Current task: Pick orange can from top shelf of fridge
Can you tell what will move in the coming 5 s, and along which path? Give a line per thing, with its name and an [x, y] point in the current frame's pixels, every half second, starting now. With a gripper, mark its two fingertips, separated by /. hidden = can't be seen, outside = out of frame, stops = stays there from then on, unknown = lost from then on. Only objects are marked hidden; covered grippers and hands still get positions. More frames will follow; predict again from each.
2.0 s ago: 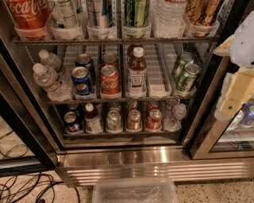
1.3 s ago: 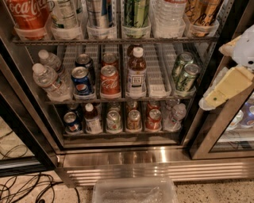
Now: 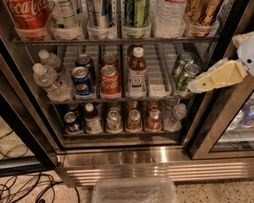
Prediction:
robot gripper: [191, 86]/[234, 40] [189, 81]/[239, 40] [186, 74]/[243, 38] [183, 61]/[249, 27] [179, 46]/[252, 14] [179, 35]/[247, 8] [183, 31]/[241, 7] [187, 29]/[235, 10] [191, 28]/[229, 12] [191, 27]/[232, 11] [191, 25]/[235, 9]

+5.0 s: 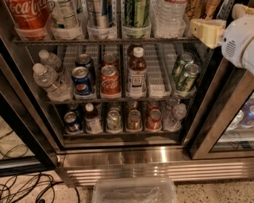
robot gripper: [191, 25]/[235, 9] [180, 32]/[241, 7] [181, 29]/[246, 6] [189, 22]/[250, 5] [190, 20]/[252, 5] [189, 21]/[252, 5] [187, 25]/[247, 8] [189, 28]/[232, 15] [189, 25]/[227, 13] [189, 20]/[228, 8] [190, 18]/[229, 8]

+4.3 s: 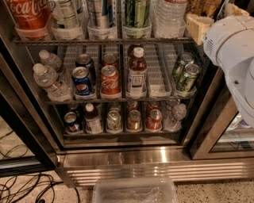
orange can: [204, 12] [204, 12] [205, 12] [205, 11] [205, 11] [205, 11] [204, 11] [205, 11] [206, 8] [207, 4] [209, 9]
robot gripper: [189, 21]/[228, 9] [189, 19]/[229, 8] [190, 17]/[230, 7] [191, 16]/[230, 7] [190, 16]/[228, 7] [190, 16]/[223, 9] [189, 16]/[222, 10] [190, 16]/[222, 9] [190, 13]/[223, 7] [191, 8]/[223, 3] [192, 15]/[226, 8]

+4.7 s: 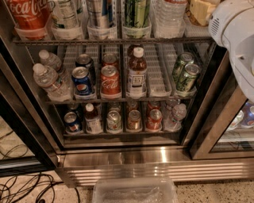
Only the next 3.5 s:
orange can: [207, 2] [211, 13] [215, 23] [214, 36] [202, 55] [187, 70] [170, 78] [162, 83]
robot gripper: [191, 6]/[223, 2] [193, 19]/[228, 11] [194, 31]/[232, 20] [192, 46]/[231, 32] [183, 64]/[219, 49] [170, 79]/[202, 62] [155, 88]/[186, 66] [148, 94]/[177, 70]

